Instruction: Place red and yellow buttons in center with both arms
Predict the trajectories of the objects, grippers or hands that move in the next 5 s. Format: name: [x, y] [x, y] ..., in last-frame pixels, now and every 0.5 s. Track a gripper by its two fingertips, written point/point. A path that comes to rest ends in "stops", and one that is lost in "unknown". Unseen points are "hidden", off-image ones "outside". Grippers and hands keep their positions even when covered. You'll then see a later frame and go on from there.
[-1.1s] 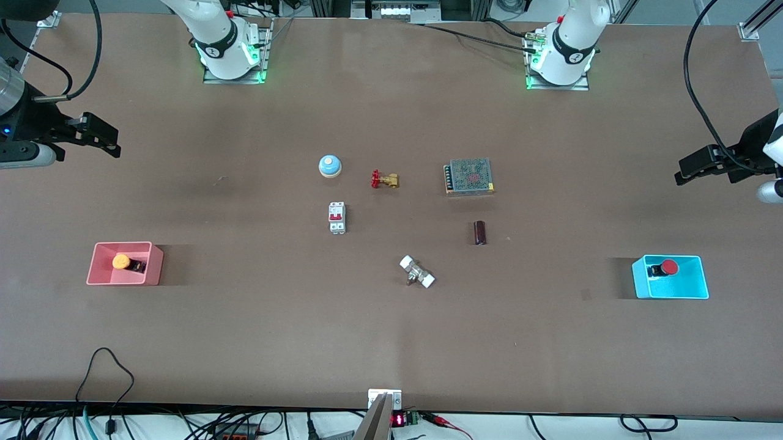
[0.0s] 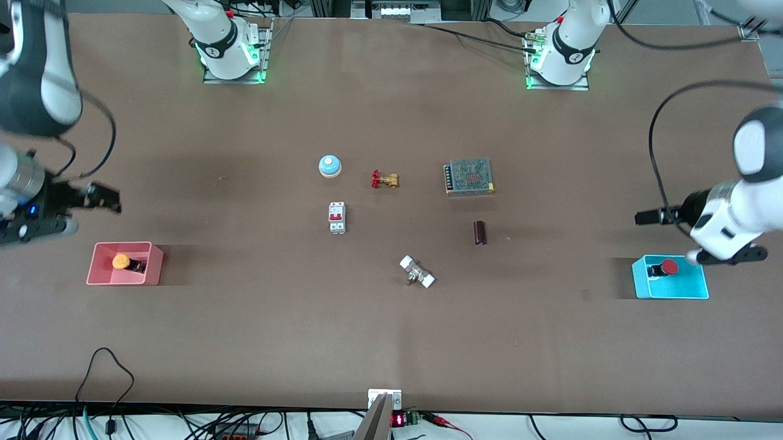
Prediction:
yellow push button: [128, 263] [128, 263] [128, 263] [128, 263] [128, 263] [128, 263] [128, 263] [128, 263] [128, 263] [121, 261] [127, 246]
red push button: [663, 268] [663, 268] [663, 268] [663, 268] [663, 268] [663, 268] [663, 268] [663, 268] [674, 269] [670, 257] [598, 237]
robot's left gripper: [637, 220]/[675, 216] [640, 264]/[673, 258] [660, 271]/[693, 269] [660, 270]/[693, 272] [654, 268]/[686, 270] [651, 266]/[682, 268] [652, 267]/[677, 268] [655, 268]/[669, 269] [670, 273]/[684, 274] [663, 252]/[678, 254] [583, 234]/[598, 235]
robot's right gripper: [72, 219]/[117, 210] [79, 267]/[120, 257] [90, 276]/[128, 267] [95, 277]/[132, 269] [102, 277]/[137, 269] [109, 274]/[142, 266] [110, 272]/[142, 265] [116, 270]/[143, 263] [123, 269]/[138, 265] [119, 271]/[133, 267] [112, 243]/[129, 239]

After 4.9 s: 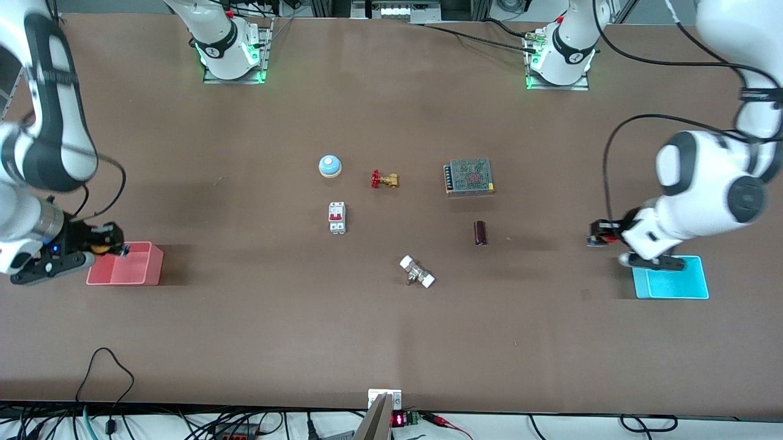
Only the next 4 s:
yellow push button: [109, 248] [194, 236] [249, 230] [266, 228] stops
red push button: [602, 238] [581, 230] [570, 225] stops
robot's left gripper: [595, 235]/[609, 237] [569, 226]/[582, 227] [561, 223]/[580, 224] [573, 238]/[607, 241] [633, 246]/[673, 246] [668, 226]/[714, 224] [681, 202]/[729, 199] [675, 196]/[722, 194] [677, 179]/[726, 179]
robot's right gripper: [105, 253]/[121, 248] [193, 232]/[209, 229] [250, 235]/[263, 233] [259, 232]/[272, 231] [265, 232]/[278, 230] [265, 232]/[279, 230] [254, 237]/[284, 232] [156, 220]/[199, 214] [60, 176]/[107, 176]

